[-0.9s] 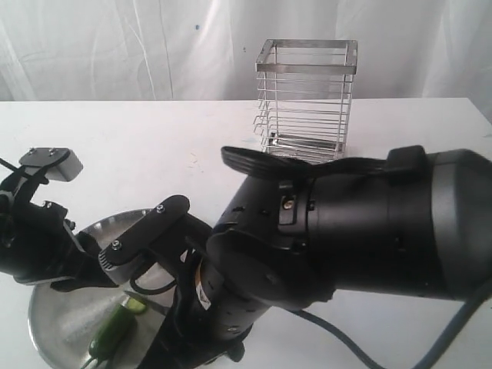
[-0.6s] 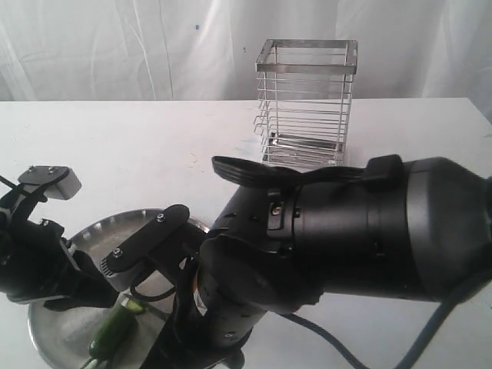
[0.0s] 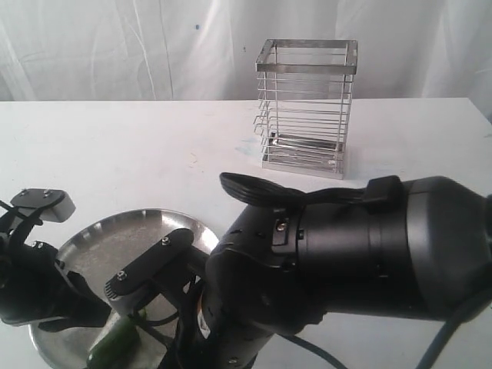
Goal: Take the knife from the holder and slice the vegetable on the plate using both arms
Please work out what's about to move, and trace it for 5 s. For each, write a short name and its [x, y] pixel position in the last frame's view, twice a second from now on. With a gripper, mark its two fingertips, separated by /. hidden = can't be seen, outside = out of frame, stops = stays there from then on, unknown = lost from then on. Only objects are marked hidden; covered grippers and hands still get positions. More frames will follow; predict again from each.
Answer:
black-handled knife: [181, 346] [180, 351] [180, 352] [182, 354] [186, 352] [195, 344] [200, 336] [206, 291] [180, 272] [165, 280] [168, 278]
cucumber slice: [139, 311] hidden hidden hidden hidden hidden hidden [153, 300] hidden [153, 300] [153, 300]
robot's left gripper: [86, 311]/[111, 315] [89, 336]/[125, 338] [90, 343]/[126, 344] [96, 348]/[128, 348] [102, 346]/[127, 345] [103, 345]/[126, 343] [106, 330]/[134, 328] [107, 280]/[144, 278] [68, 265]/[109, 265] [51, 264]/[94, 265] [44, 284]/[73, 285]
robot's right gripper: outside outside outside outside outside outside/[237, 366] outside/[228, 355] [211, 318]/[223, 306] [187, 289]/[198, 279] [162, 285]/[196, 263] [175, 246]/[176, 246]

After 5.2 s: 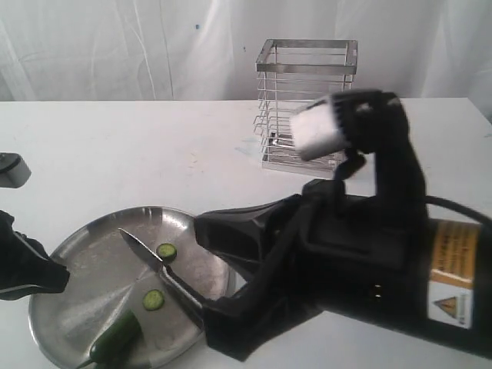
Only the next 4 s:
robot's left gripper: [49, 281]/[68, 282] [51, 281]/[66, 281] [51, 280]/[66, 281] [52, 269]/[68, 269] [29, 203]/[45, 209] outside outside stops
robot's right gripper: [200, 229]/[200, 229] [256, 209]/[256, 209] [483, 280]/[483, 280] [484, 297]/[484, 297] outside outside stops

